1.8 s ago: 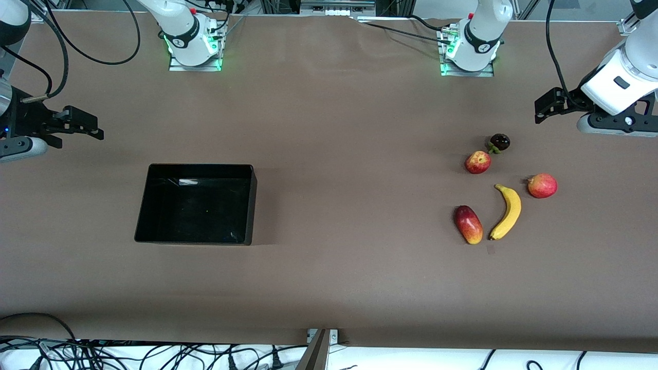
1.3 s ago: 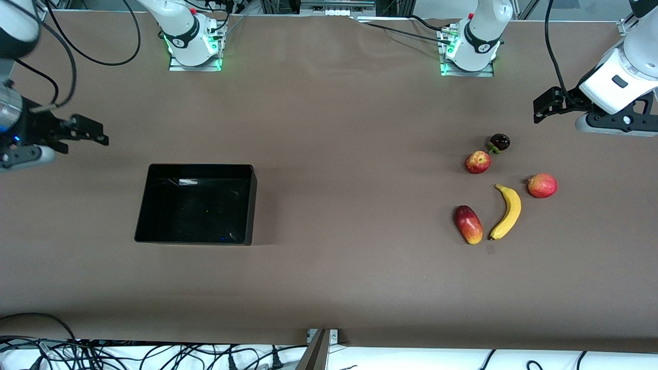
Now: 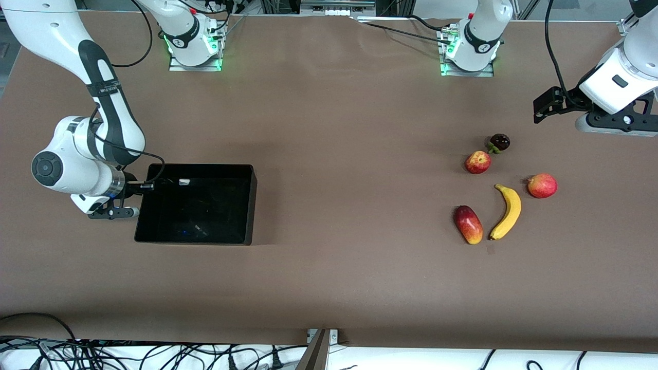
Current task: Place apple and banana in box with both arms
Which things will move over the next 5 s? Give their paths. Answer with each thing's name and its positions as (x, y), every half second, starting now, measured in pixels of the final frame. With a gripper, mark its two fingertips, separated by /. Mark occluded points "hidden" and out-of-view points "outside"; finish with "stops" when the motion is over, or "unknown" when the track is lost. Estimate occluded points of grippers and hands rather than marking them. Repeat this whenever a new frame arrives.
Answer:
black box: (196, 203) (212, 204) (233, 205) (318, 195) (360, 189) (374, 186) (389, 183) stops
robot's left gripper: (536, 120)/(578, 123) (536, 120)/(578, 123) (536, 120)/(578, 123) (536, 120)/(578, 123) (536, 120)/(578, 123) (536, 120)/(578, 123) (534, 120)/(576, 123) (531, 119)/(572, 123) (531, 119)/(572, 122) (513, 126)/(550, 130) (482, 163)/(512, 166)
robot's right gripper: (140, 192)/(160, 191) (152, 193)/(153, 193) (179, 200)/(181, 200) (273, 177)/(274, 177) (324, 176)/(325, 176) (344, 167)/(345, 167) (342, 168)/(343, 168) (335, 171)/(355, 171) (274, 179)/(307, 177) (164, 164)/(202, 163) (112, 138)/(148, 137)

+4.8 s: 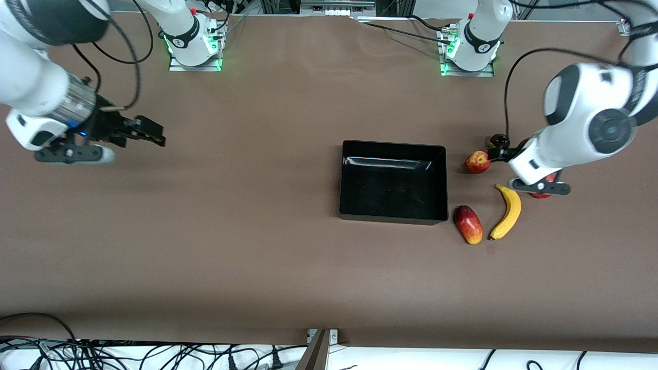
red-yellow apple: (478, 162) (478, 162) (478, 162) (478, 162) (482, 160) hidden hidden hidden hidden (414, 164) (414, 164)
robot's left gripper: (493, 158)/(526, 161) (475, 162)/(503, 166) (464, 159)/(490, 164) (465, 161)/(483, 164) (475, 161)/(495, 164) (431, 161)/(452, 162) (404, 166)/(423, 166) (403, 166)/(420, 165) (401, 167)/(424, 166) (423, 167)/(454, 166) (490, 192)/(521, 204)
robot's right gripper: (126, 144)/(162, 143) (102, 138)/(138, 138) (92, 134)/(131, 133) (82, 136)/(122, 135) (73, 138)/(114, 137) stops

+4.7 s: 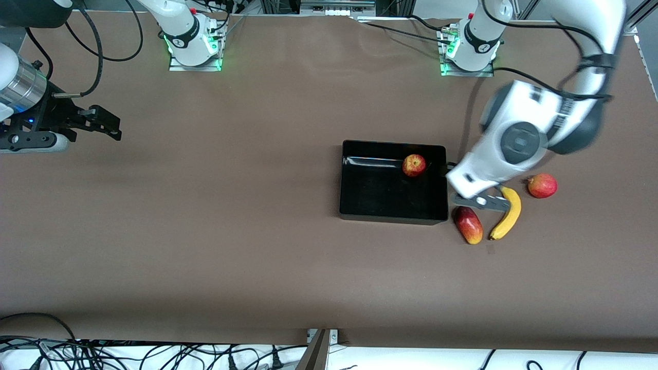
yellow banana: (509, 212) (509, 212) (509, 212) (511, 211) (486, 202) (431, 185) (404, 181) (394, 183) (385, 186) stops
robot's left gripper: (453, 176)/(486, 181) (499, 205)/(527, 220) (497, 209)/(519, 225) (504, 215)/(512, 220) (512, 205)/(521, 211) (443, 183)/(454, 186) (381, 176)/(391, 175) (385, 182)/(395, 180) (387, 186)/(397, 184) (394, 191)/(422, 185) (462, 177)/(498, 177)

